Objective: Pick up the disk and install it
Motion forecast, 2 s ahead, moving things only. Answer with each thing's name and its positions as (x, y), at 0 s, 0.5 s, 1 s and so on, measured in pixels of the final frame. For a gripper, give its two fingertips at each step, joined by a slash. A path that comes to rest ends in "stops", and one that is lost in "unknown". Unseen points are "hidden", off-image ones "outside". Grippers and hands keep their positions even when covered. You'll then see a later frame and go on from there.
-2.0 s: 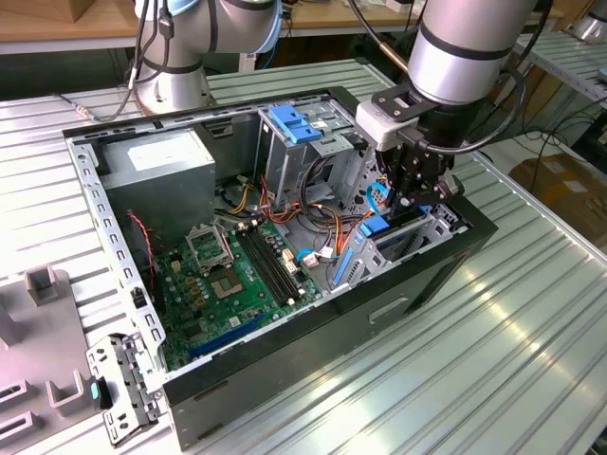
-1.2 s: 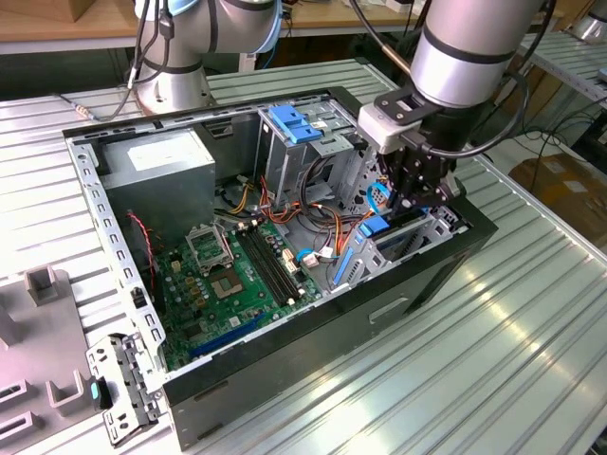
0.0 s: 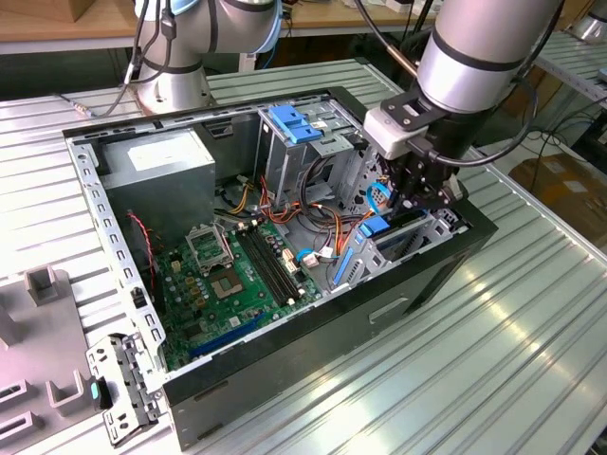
gripper: (398, 204)/(401, 207) (397, 205)/(400, 208) (396, 208)/(399, 211) (396, 205)/(401, 210) (403, 193)/(409, 199)

